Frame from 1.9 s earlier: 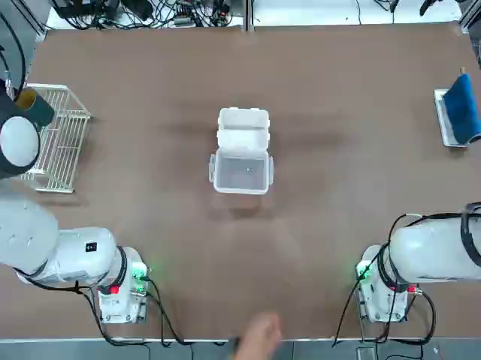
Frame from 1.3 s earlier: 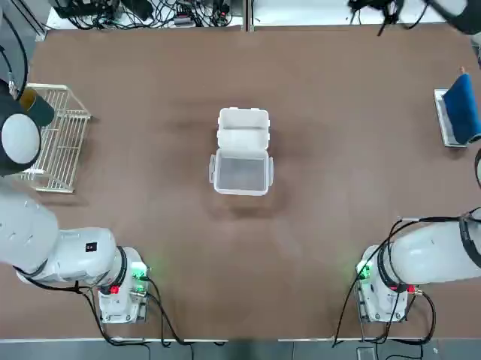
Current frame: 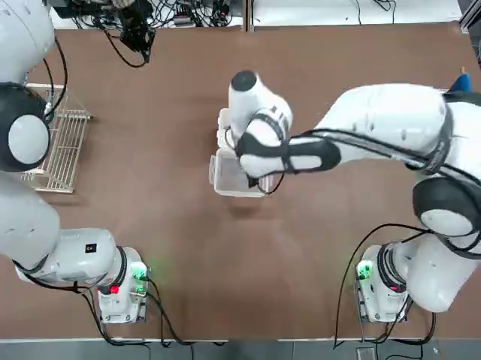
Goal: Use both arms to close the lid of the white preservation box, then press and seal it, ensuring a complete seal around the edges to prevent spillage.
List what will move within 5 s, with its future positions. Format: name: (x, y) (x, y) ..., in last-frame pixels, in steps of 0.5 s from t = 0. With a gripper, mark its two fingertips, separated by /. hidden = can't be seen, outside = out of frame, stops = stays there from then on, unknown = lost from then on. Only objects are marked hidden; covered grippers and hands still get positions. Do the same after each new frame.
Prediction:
translucent white box lid: (241, 174) (241, 174) (241, 174) (241, 173) (241, 171) (240, 167) (240, 160) (241, 145) (242, 129) (243, 122) (243, 124)
left gripper: (146, 62)/(149, 61) (157, 78)/(160, 77) (160, 80)/(163, 79) (155, 86)/(158, 85) (161, 96)/(164, 95) (164, 97)/(167, 96) (164, 96)/(167, 95) (162, 96)/(165, 94) (157, 92)/(160, 91) stops
right gripper: (247, 184)/(251, 187) (241, 205)/(244, 206) (240, 204)/(243, 206) (240, 198)/(243, 200) (239, 191)/(242, 192) (238, 181)/(241, 181) (236, 167)/(240, 167) (237, 143)/(240, 143) (239, 114)/(243, 114) (247, 92)/(251, 93) (245, 89)/(249, 90)

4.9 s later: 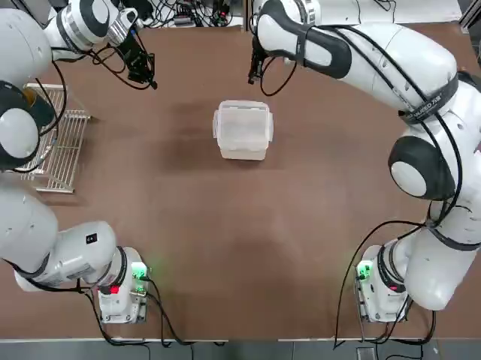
left gripper: (154, 88)/(157, 87) (159, 92)/(162, 90) (181, 101)/(184, 99) (201, 113)/(204, 112) (208, 129)/(211, 126) (208, 130)/(211, 128) (209, 129)/(212, 127) (211, 129)/(214, 127) stops
right gripper: (248, 83)/(252, 84) (234, 112)/(238, 113) (232, 116)/(236, 117) stops

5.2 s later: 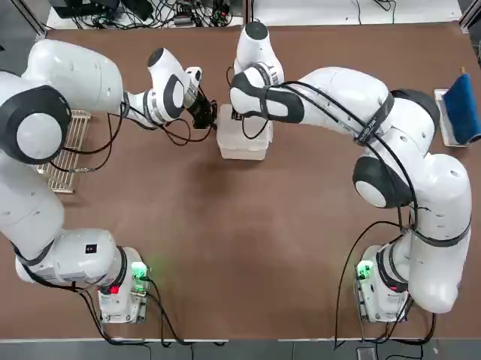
left gripper: (215, 130)/(218, 128) (216, 130)/(219, 128) (216, 130)/(219, 128) (201, 117)/(204, 115) (205, 102)/(208, 100) (224, 103)/(227, 101) (241, 107)/(244, 106) (256, 114)/(259, 112) (259, 118)/(262, 116) stops
right gripper: (232, 119)/(235, 120) (232, 119)/(235, 120) (232, 119)/(235, 120) (236, 112)/(240, 113) (256, 104)/(259, 105) (279, 109)/(282, 110) (283, 119)/(286, 121) (274, 133)/(277, 135) (271, 133)/(274, 134) stops

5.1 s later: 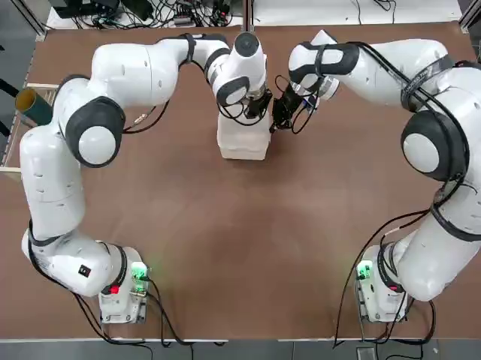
left gripper: (260, 119)/(263, 117) (260, 119)/(263, 117) (260, 118)/(263, 117) (260, 117)/(263, 116) (259, 116)/(262, 115) (259, 116)/(262, 115) (259, 115)/(262, 114) (259, 115)/(262, 113) (259, 115)/(262, 113) (259, 114)/(262, 112) (251, 107)/(254, 106)

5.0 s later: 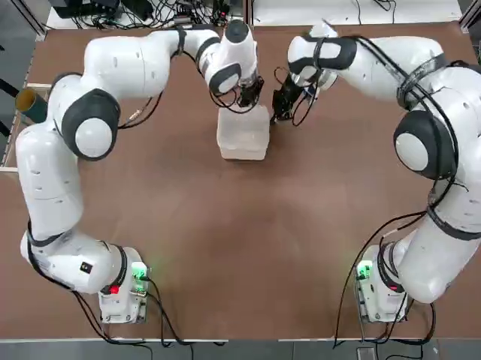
left gripper: (251, 107)/(254, 106) (235, 101)/(238, 100) (229, 106)/(232, 106) (227, 115)/(230, 114) (224, 123)/(227, 122) (224, 123)/(227, 122) (224, 123)/(227, 122) (224, 122)/(227, 121) (223, 121)/(226, 121) (218, 116)/(221, 115) (194, 92)/(198, 91)
right gripper: (270, 123)/(273, 124) (273, 80)/(277, 81) (265, 80)/(268, 81) (254, 90)/(257, 91) (243, 101)/(246, 101) (244, 103)/(247, 103) (244, 104)/(247, 105) (244, 104)/(247, 105) (243, 104)/(246, 105) (250, 97)/(253, 97) (284, 61)/(288, 58)

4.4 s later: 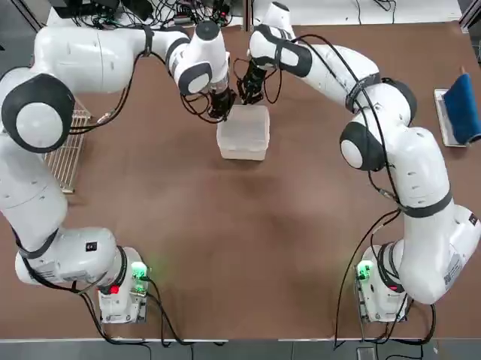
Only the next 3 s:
left gripper: (223, 121)/(226, 120) (199, 97)/(203, 95) (174, 72)/(179, 71) (146, 48)/(153, 47) (118, 34)/(133, 34) (80, 26)/(108, 24) (71, 20)/(101, 18)
right gripper: (243, 104)/(246, 105) (277, 68)/(281, 66) (311, 32)/(316, 27) outside outside (410, 7)/(440, 9) (409, 11)/(439, 12)

